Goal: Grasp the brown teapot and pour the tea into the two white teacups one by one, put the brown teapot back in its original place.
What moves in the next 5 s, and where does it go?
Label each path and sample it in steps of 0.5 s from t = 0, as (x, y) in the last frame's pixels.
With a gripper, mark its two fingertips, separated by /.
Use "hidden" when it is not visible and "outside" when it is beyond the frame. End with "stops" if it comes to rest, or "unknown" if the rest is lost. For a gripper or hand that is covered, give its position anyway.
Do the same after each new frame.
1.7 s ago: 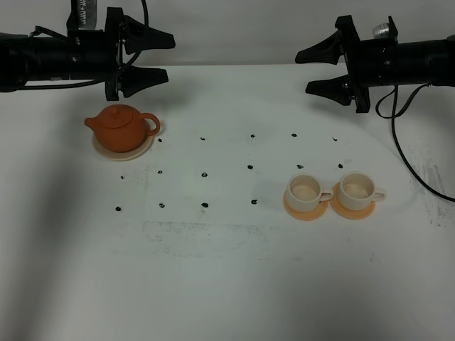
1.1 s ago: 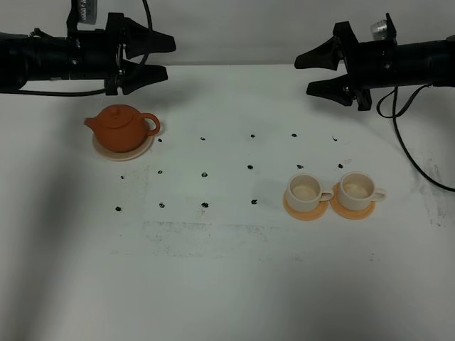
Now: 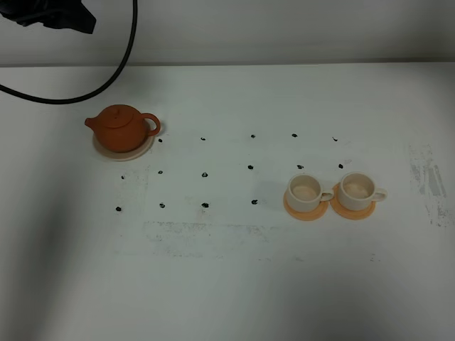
left gripper: (95, 20)/(92, 31) (60, 42)/(56, 60) (24, 64)/(20, 88) (50, 82)/(47, 108) (86, 83)/(84, 106) (99, 73)/(96, 95) (113, 80)/(109, 104) (128, 87)/(123, 113) (137, 91)/(132, 117) (142, 91)/(138, 118) (159, 98)/(157, 124)

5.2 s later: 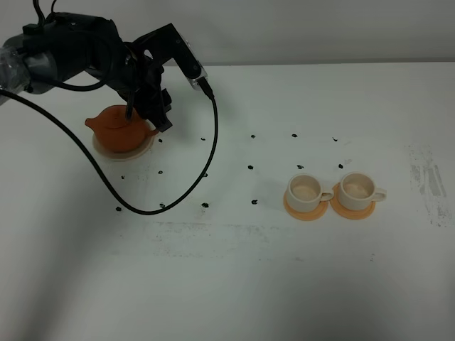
left gripper: (168, 104)/(166, 128) (171, 108)/(167, 130) (170, 114)/(166, 135) (169, 119)/(164, 140) (168, 124)/(163, 146) (167, 116)/(161, 138) (176, 112)/(169, 133) (182, 118)/(175, 145) (182, 130)/(178, 160) (180, 141)/(179, 168) (173, 146)/(172, 171)

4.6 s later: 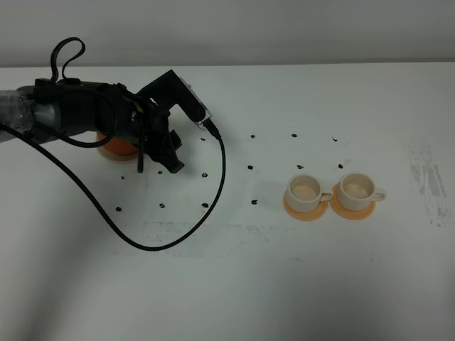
left gripper: (179, 143)/(178, 169) (171, 147)/(170, 172) (164, 151)/(162, 175) (156, 153)/(155, 175) (153, 149)/(151, 171) (172, 150)/(169, 173) (164, 174)/(162, 200) (166, 174)/(171, 199) (165, 173)/(173, 197) (159, 171)/(170, 193) (154, 168)/(166, 189)

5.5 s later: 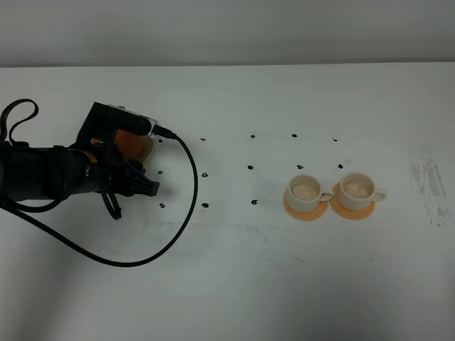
brown teapot: (121, 140) (119, 140) (119, 141) (118, 141) (118, 141) (119, 141) (120, 141) (121, 141) (118, 140) (116, 134) (133, 115)
left gripper: (144, 169)/(156, 189) (133, 175)/(144, 195) (125, 176)/(135, 198) (109, 173)/(118, 197) (90, 148)/(103, 172) (105, 147)/(120, 167) (112, 146)/(128, 163) (114, 144)/(130, 160) (111, 144)/(127, 159) (107, 141)/(123, 156) (120, 130)/(135, 145)

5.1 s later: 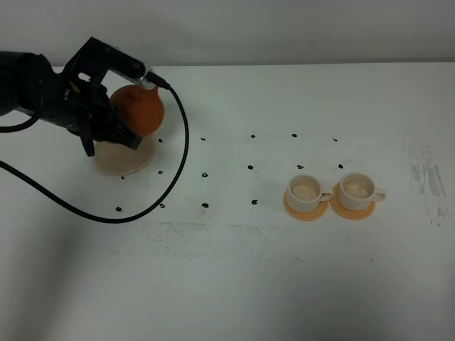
brown teapot: (136, 112) (198, 99) (253, 109) (252, 127) (265, 135) (272, 139) (278, 144) (283, 148) (278, 146) stops
left gripper: (122, 128)/(137, 143) (180, 116)/(192, 133) (230, 126)/(235, 144) (225, 128)/(221, 147) (239, 128)/(235, 140) (246, 128)/(242, 138) (252, 129)/(247, 139) (257, 131)/(251, 140) (257, 128)/(250, 137) (258, 126)/(251, 134) (259, 124)/(252, 131)

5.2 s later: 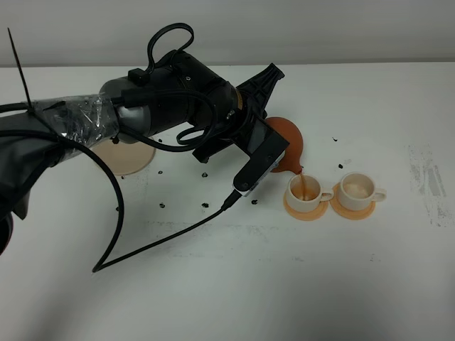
brown teapot: (277, 144) (280, 140) (279, 139) (282, 140) (284, 140) (284, 139) (285, 141) (285, 142) (285, 144) (272, 149) (262, 153)
left gripper: (259, 123)/(252, 130) (263, 119)/(256, 126) (263, 118)/(256, 125) (265, 118)/(258, 125) (267, 118)/(260, 126) (268, 117)/(261, 125) (268, 119)/(261, 126) (267, 121)/(260, 129) (267, 123)/(260, 131) (250, 132)/(244, 141) (236, 138)/(231, 148)

